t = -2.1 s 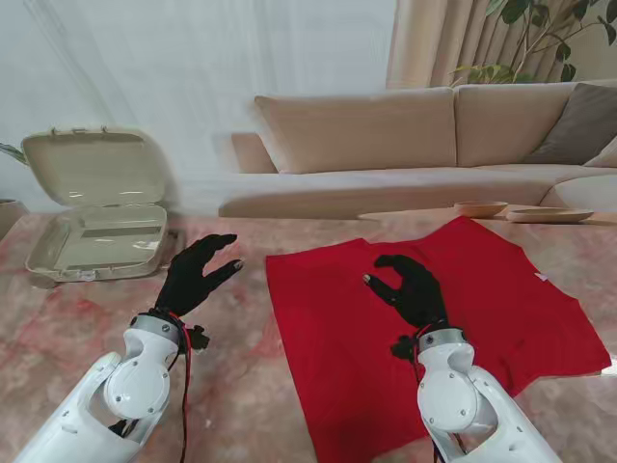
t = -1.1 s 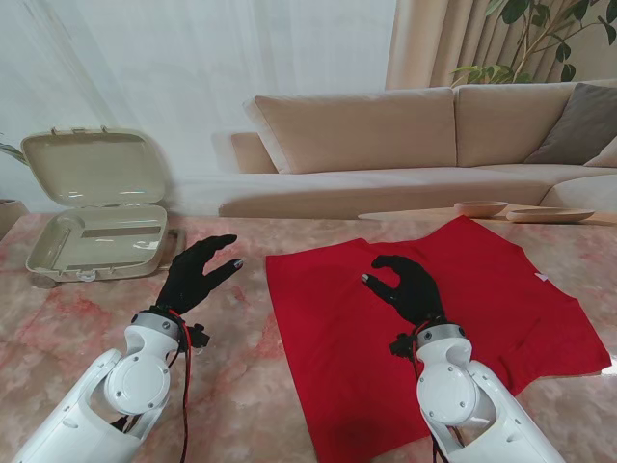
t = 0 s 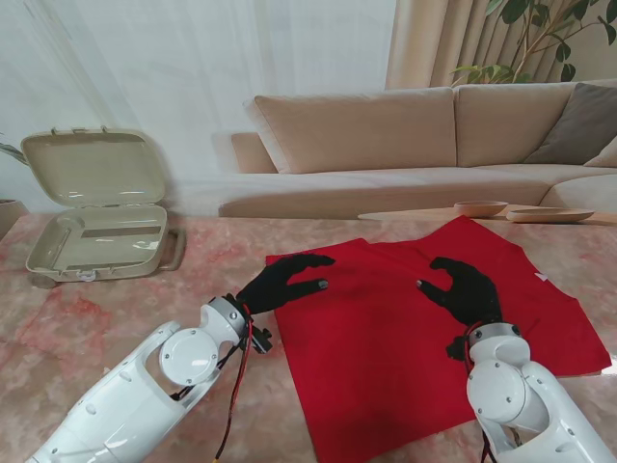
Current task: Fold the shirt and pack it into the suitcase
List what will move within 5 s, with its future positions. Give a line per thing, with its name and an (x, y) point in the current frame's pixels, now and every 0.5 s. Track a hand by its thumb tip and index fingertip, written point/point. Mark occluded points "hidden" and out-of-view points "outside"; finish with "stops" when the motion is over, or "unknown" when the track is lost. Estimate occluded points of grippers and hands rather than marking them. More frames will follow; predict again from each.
red shirt: (417, 327) (417, 327) (417, 327) (417, 327) (413, 328) (396, 332) (369, 334) (336, 334) (329, 334) stops
left hand: (326, 284)/(335, 260) (333, 311)/(344, 291) (339, 338)/(352, 321) (336, 354)/(348, 339) (324, 359)/(335, 345) (304, 355)/(313, 340) (272, 355)/(281, 340) (236, 356)/(245, 339) stops
right hand: (417, 282)/(431, 265) (436, 288)/(450, 273) (452, 294)/(467, 280) (456, 299)/(470, 286) (453, 301)/(467, 290) (447, 304)/(460, 292) (440, 305)/(452, 293) (431, 306)/(443, 294) (426, 309)/(437, 298) stops

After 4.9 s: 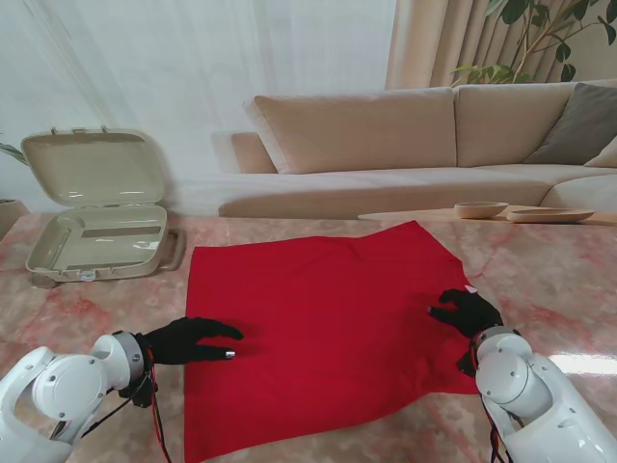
left hand: (234, 354)/(242, 337) (241, 362)/(249, 348) (234, 358)/(241, 344) (226, 348)/(233, 335) (218, 338)/(225, 325) (211, 337)/(217, 323) (213, 312)/(219, 296) (237, 278)/(239, 257) (249, 263)/(250, 238) (251, 256)/(253, 230) (253, 252)/(255, 228)
right hand: (428, 310)/(440, 299) (428, 310)/(440, 300) (433, 318)/(443, 310) (436, 337)/(447, 329) (434, 355)/(445, 348) (435, 368)/(444, 360) (430, 340)/(441, 328) (417, 300)/(428, 281) (415, 292)/(419, 267) (408, 278)/(411, 251) (404, 270)/(408, 245)

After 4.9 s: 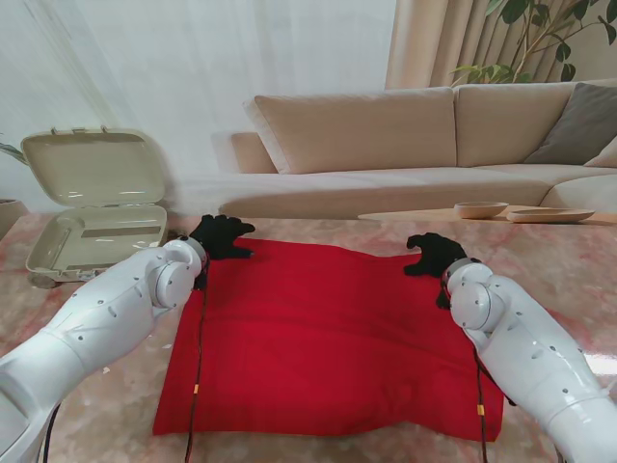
red shirt: (330, 340) (330, 340) (330, 340) (330, 340) (330, 340) (330, 342) (330, 343) (330, 343) (330, 341) (329, 336) (327, 321)
left hand: (253, 253)/(255, 229) (255, 248)/(258, 225) (256, 256)/(259, 233) (256, 260)/(258, 240) (252, 264)/(256, 246) (244, 269)/(254, 253) (241, 271)/(252, 256) (239, 267)/(250, 254) (238, 260)/(248, 248) (236, 250)/(245, 238) (232, 231)/(241, 218)
right hand: (404, 270)/(408, 245) (402, 267)/(407, 245) (401, 270)/(406, 249) (402, 273)/(407, 253) (404, 276)/(409, 257) (407, 279)/(411, 263) (412, 282)/(413, 266) (418, 281)/(414, 265) (422, 275)/(416, 259) (425, 264)/(419, 248) (427, 244)/(421, 226)

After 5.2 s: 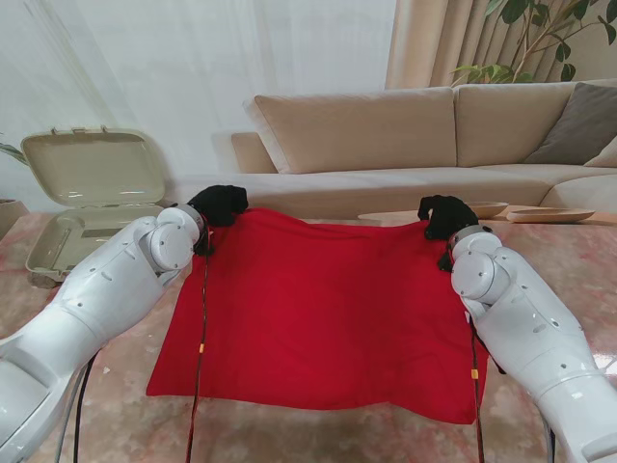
red shirt: (326, 315) (324, 314) (322, 323) (321, 334) (320, 344) (319, 349) stops
left hand: (231, 224)/(240, 211) (216, 231)/(224, 218) (203, 250)/(210, 238) (200, 273)/(207, 262) (196, 297)/(203, 287) (194, 321)/(202, 310) (191, 345)/(200, 335) (188, 367)/(197, 357) (183, 382)/(192, 375) (176, 386)/(187, 377) (174, 376)/(181, 361)
right hand: (427, 236)/(422, 218) (433, 245)/(427, 225) (440, 263)/(432, 241) (443, 286)/(436, 262) (447, 309)/(440, 284) (449, 331)/(442, 306) (451, 355)/(443, 329) (453, 371)/(445, 345) (451, 381)/(444, 360) (444, 379)/(448, 365) (437, 368)/(454, 362)

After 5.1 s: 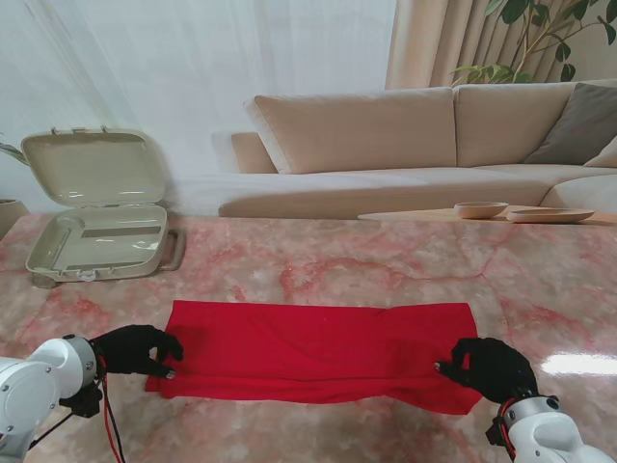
red shirt: (318, 353) (318, 353) (318, 353) (320, 354) (324, 356) (331, 358) stops
left hand: (174, 374)/(179, 358) (179, 357)/(183, 340) (187, 368)/(190, 355) (197, 369)/(200, 357) (199, 374)/(202, 361) (205, 377)/(209, 364) (198, 366)/(201, 352) (189, 360)/(193, 346) (189, 362)/(192, 348) stops
right hand: (436, 366)/(455, 362) (422, 349)/(442, 348) (409, 361)/(425, 357) (422, 373)/(439, 368) (435, 377)/(450, 372) (451, 383)/(466, 377) (458, 368)/(478, 362) (466, 365)/(492, 354) (470, 368)/(499, 355) (467, 369)/(496, 355) (462, 370)/(489, 352)

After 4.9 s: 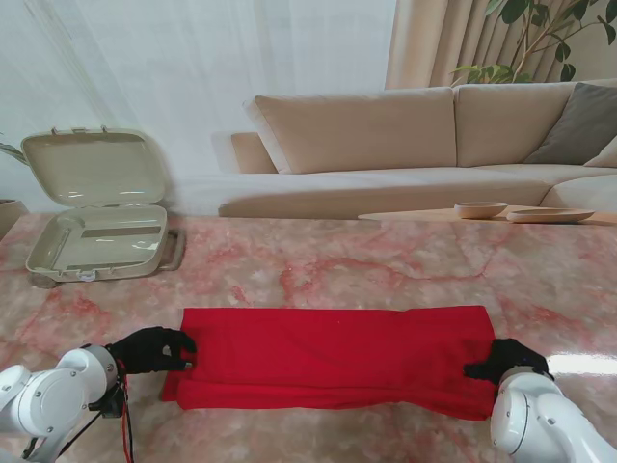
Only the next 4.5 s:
red shirt: (335, 359) (334, 359) (333, 360) (333, 360) (334, 359) (333, 359) (336, 358) (347, 353) (352, 346) (346, 340)
left hand: (191, 365)/(194, 351) (192, 366)/(195, 353) (193, 367)/(196, 354) (192, 366)/(195, 354) (191, 364)/(194, 351) (193, 366)/(196, 352) (201, 368)/(205, 356) (216, 367)/(220, 356) (238, 363)/(242, 353) (262, 360)/(266, 349)
right hand: (464, 369)/(492, 353) (457, 372)/(479, 352) (457, 375)/(469, 354) (462, 372)/(470, 352) (461, 367)/(472, 349) (458, 359)/(471, 341) (463, 354)/(476, 335) (468, 337)/(481, 317) (456, 308)/(467, 285) (419, 284)/(426, 259)

